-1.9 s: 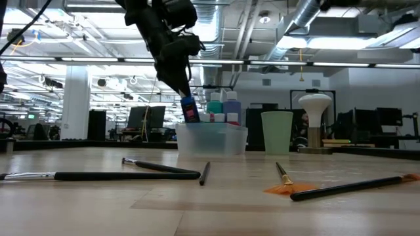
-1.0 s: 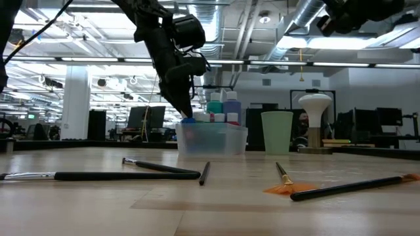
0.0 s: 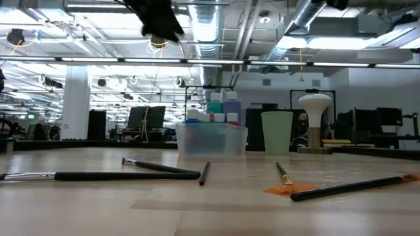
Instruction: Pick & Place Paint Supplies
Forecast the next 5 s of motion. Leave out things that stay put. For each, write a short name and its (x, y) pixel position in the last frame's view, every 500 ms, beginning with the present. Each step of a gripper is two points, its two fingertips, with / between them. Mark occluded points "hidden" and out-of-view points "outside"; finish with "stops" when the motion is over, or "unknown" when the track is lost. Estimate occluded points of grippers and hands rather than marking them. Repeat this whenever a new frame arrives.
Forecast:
black paint bottle: hidden hidden hidden hidden hidden hidden hidden (350, 92) (294, 90) (232, 93) (215, 113)
robot's left gripper: (180, 47)/(184, 40) outside outside outside outside outside (123, 24)/(124, 14) (118, 50)/(118, 40) (119, 58)/(119, 48) (120, 66)/(120, 56) (121, 64)/(120, 54)
robot's right gripper: outside/(312, 2) (367, 0)/(370, 8) outside outside outside outside outside (398, 67)/(394, 71) (287, 74)/(288, 76) (225, 70)/(227, 71) (217, 99)/(219, 99)

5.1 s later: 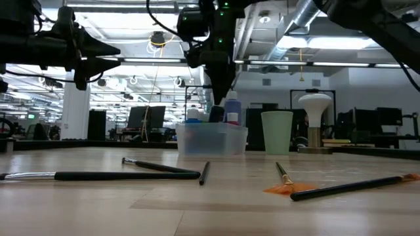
black paint bottle: (215, 119) (212, 126) (209, 131) stops
robot's right gripper: (216, 102)/(218, 103) (212, 108)/(214, 108) (205, 107)/(208, 107) (207, 95)/(211, 96) (247, 35)/(252, 43) outside/(382, 11) outside outside outside outside (292, 73)/(294, 76)

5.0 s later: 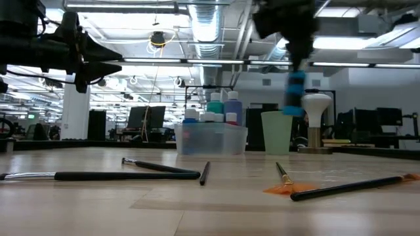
light blue paint bottle: (295, 89) (231, 91) (220, 114) (219, 128) (219, 130) stops
robot's right gripper: (292, 73)/(294, 76) (221, 74)/(225, 76) (218, 100)/(221, 101) (215, 116)/(218, 115) (216, 117)/(220, 116) (215, 113)/(220, 112) (224, 62)/(232, 67) outside outside outside outside

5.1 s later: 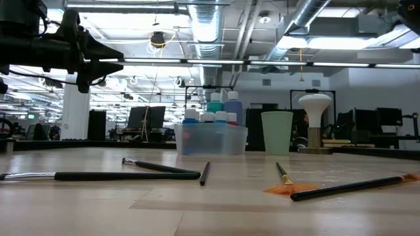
pink paint bottle: hidden hidden (348, 80) (253, 78) (231, 75) (224, 70) (220, 104) (219, 124) (221, 130) (215, 131) (211, 132)
robot's right gripper: outside outside (341, 53)/(343, 58) (253, 67)/(259, 71) (236, 63)/(243, 67) (229, 57)/(236, 63) (225, 89)/(232, 93) (221, 108)/(228, 110) (227, 113)/(233, 114) (222, 119)/(234, 121) (216, 85)/(224, 89)

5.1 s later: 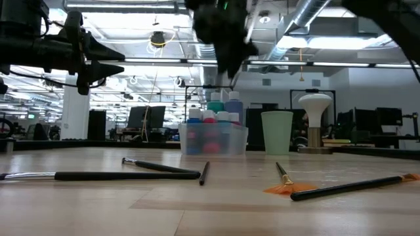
black brush with orange bristles: (358, 187) (358, 187) (358, 187) (358, 187) (358, 187) (357, 187) (356, 189) (356, 190) (360, 190) (342, 160) (319, 122)
robot's right gripper: (221, 73)/(229, 77) (220, 25)/(225, 28) (295, 10)/(300, 14) (377, 15)/(363, 36) outside/(382, 107) outside/(411, 169) outside outside/(410, 183) (419, 204)/(387, 194) (401, 195)/(401, 195) (369, 134)/(369, 134)

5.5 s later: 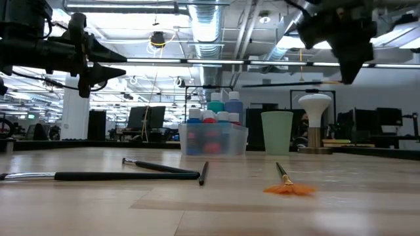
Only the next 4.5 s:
black brush with orange bristles: (297, 84) (304, 54) (303, 55) (299, 72) (296, 86) (293, 99) (288, 107) (283, 115) (279, 122) (279, 122)
robot's left gripper: (126, 73)/(127, 62) (127, 70)/(127, 59) (127, 67)/(127, 56) (127, 65)/(127, 53) (127, 63)/(127, 50) (127, 60)/(127, 47) (127, 57)/(127, 44) (127, 56)/(127, 43) (127, 53)/(126, 40) (127, 48)/(124, 35)
robot's right gripper: (343, 84)/(343, 84) (357, 30)/(357, 30) (330, 33)/(330, 33) (317, 56)/(317, 56) (305, 66)/(305, 66) (308, 72)/(308, 72) (303, 75)/(303, 75) (298, 81)/(301, 81) (273, 62)/(278, 66) outside/(271, 2)

